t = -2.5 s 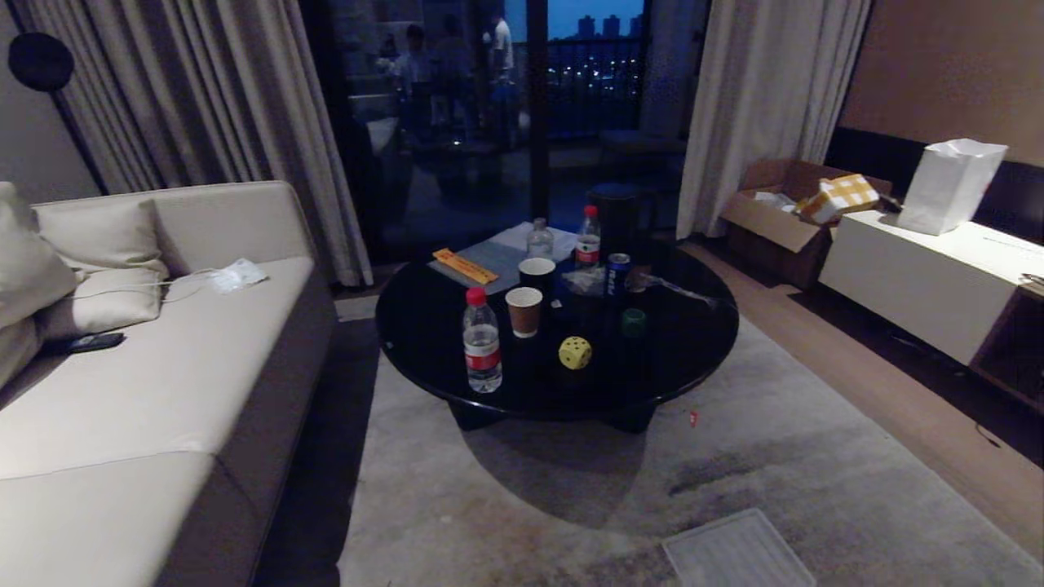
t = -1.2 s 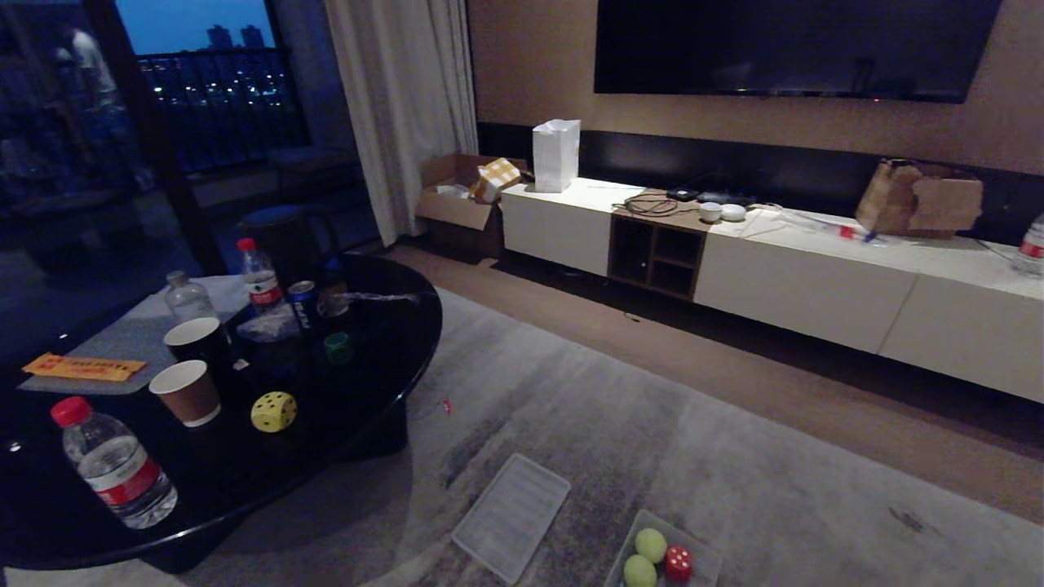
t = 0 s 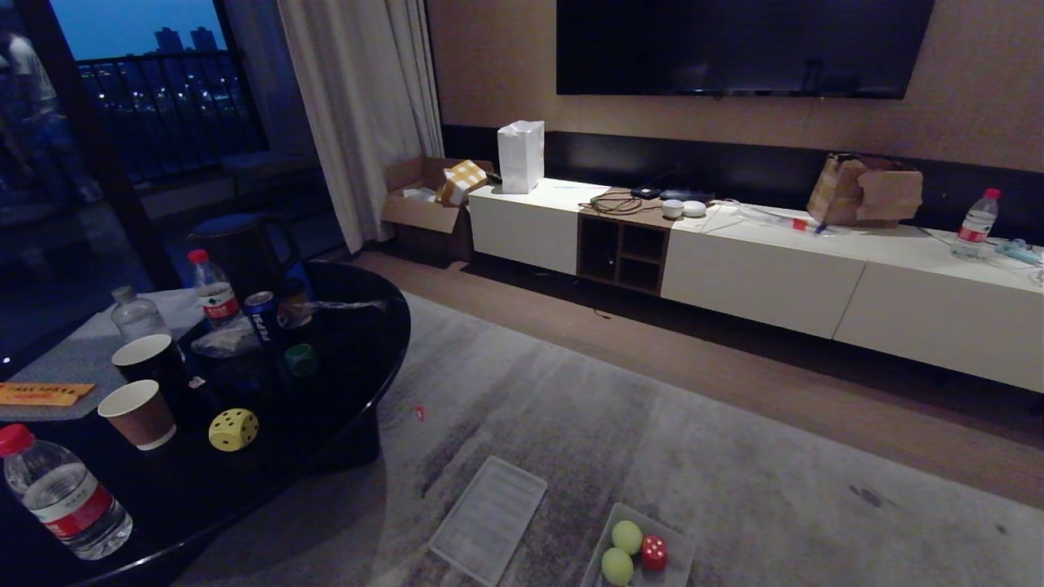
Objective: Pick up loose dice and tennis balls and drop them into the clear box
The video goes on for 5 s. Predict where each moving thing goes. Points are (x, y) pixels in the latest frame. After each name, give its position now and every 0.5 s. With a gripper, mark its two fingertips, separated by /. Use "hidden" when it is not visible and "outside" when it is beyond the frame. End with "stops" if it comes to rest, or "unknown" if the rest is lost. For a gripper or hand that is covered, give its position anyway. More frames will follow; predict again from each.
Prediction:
yellow die: (233, 429) (222, 420) (213, 411) (221, 396) (220, 381) (203, 371) (176, 357) (140, 346) (98, 336) (47, 330) (15, 328)

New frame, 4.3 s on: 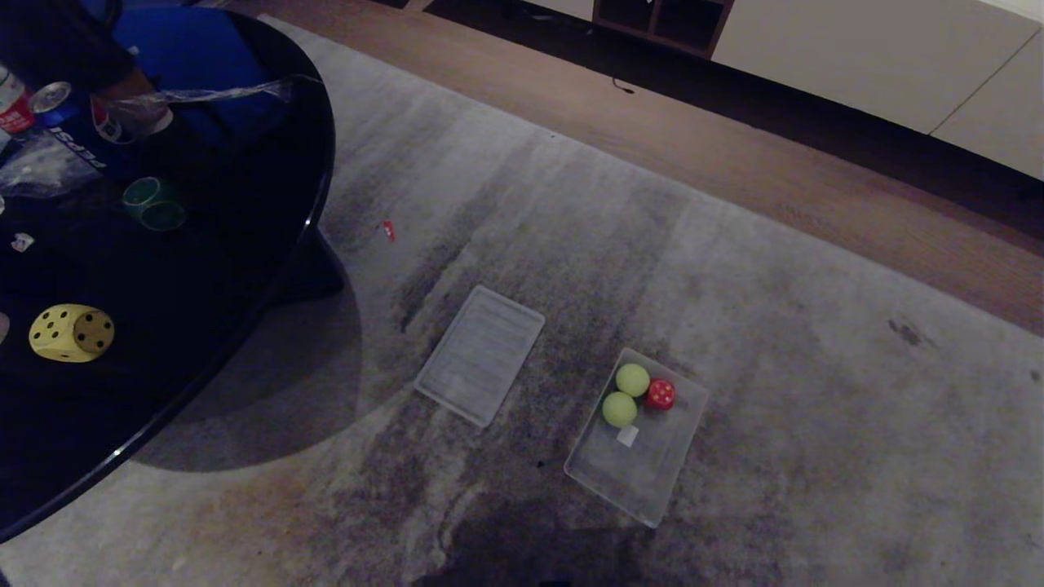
yellow die: (72, 333) (18, 328) hidden hidden hidden hidden hidden hidden hidden hidden hidden
robot's right gripper: outside outside outside outside outside outside outside (983, 503)/(1025, 506) (821, 340)/(852, 355) (719, 354)/(749, 366) (690, 373)/(720, 383)

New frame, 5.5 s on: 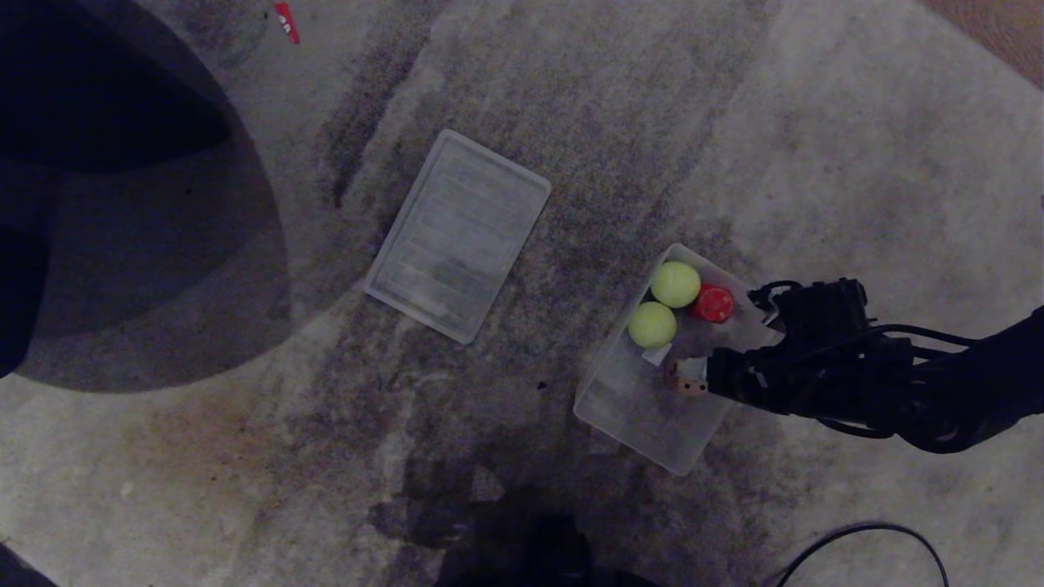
tan wooden die: (690, 378) (692, 377) (692, 377) (692, 377) (692, 377) (692, 377) (692, 377) (690, 379) (681, 391) (672, 402) (665, 416)
robot's right gripper: (682, 374)/(726, 386) (726, 398)/(772, 406) (843, 503)/(844, 503) (943, 559)/(945, 559) outside outside stops

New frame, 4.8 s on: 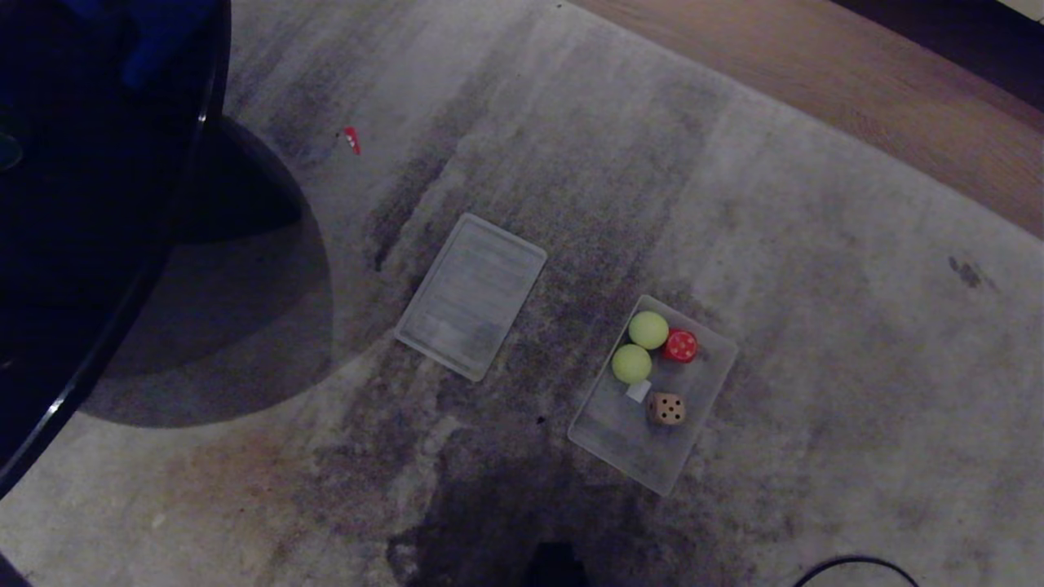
tan wooden die: (667, 409) (661, 426) (655, 442) (651, 460) (648, 480) (646, 500) (645, 522) (644, 546) (644, 571) (647, 575) (649, 579)
yellow die: hidden hidden (67, 331) (96, 337) (139, 347) (176, 358) (203, 371) (226, 384) (246, 400) (254, 401) (292, 391)

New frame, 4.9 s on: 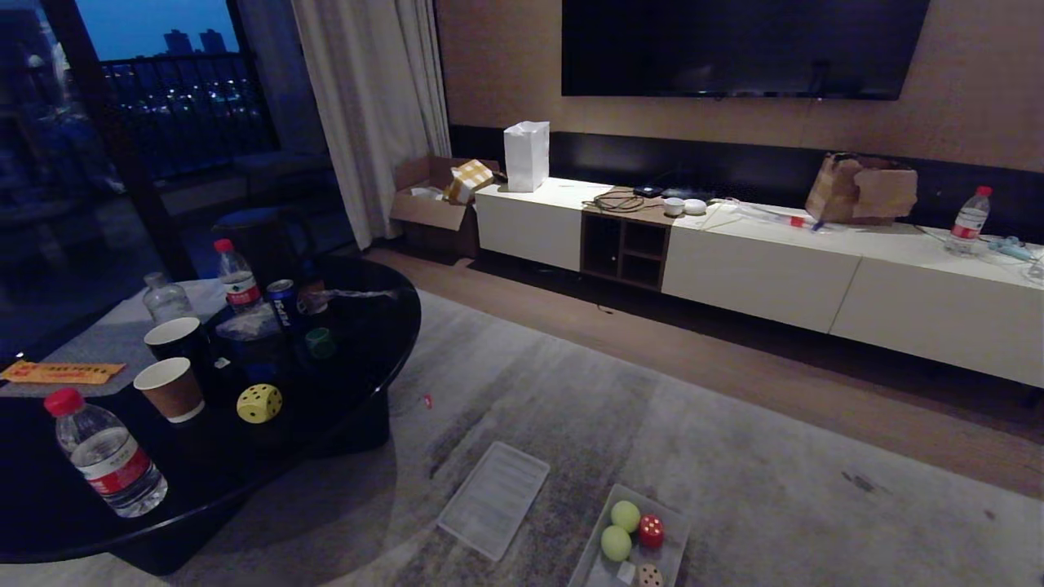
yellow die: (259, 403) (381, 359) (491, 338) (579, 338) (656, 339) (658, 344) (671, 373) (692, 415) (714, 463) (735, 504) (740, 508)

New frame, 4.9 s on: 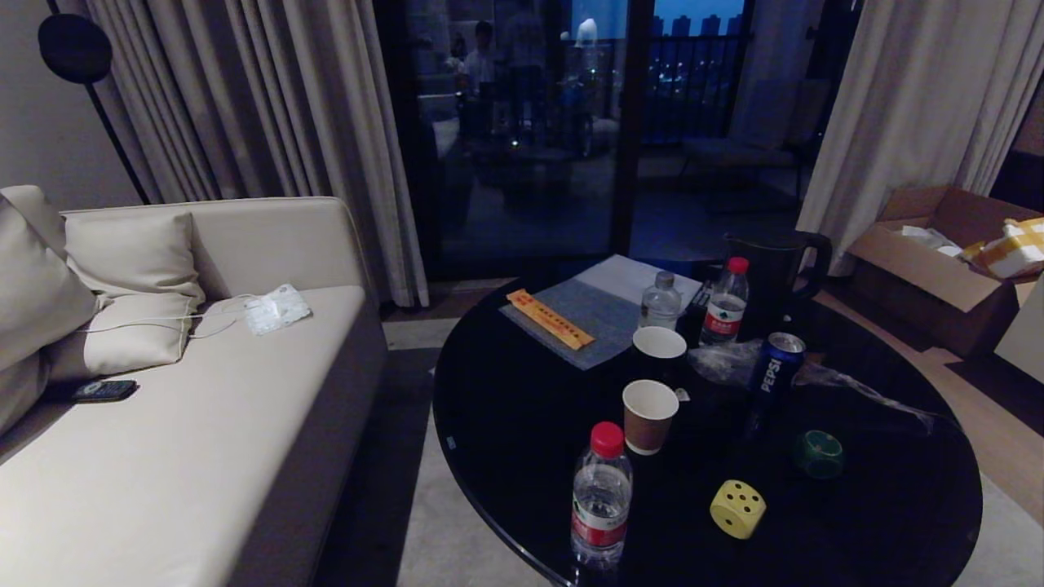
yellow die: (737, 509) (746, 506) (762, 504) (776, 505) stops
robot's right gripper: outside outside outside outside outside (964, 495)/(966, 495) (833, 487)/(835, 487) (795, 484)/(838, 467) (773, 503)/(823, 467) (765, 519)/(816, 474) (754, 515)/(805, 470)

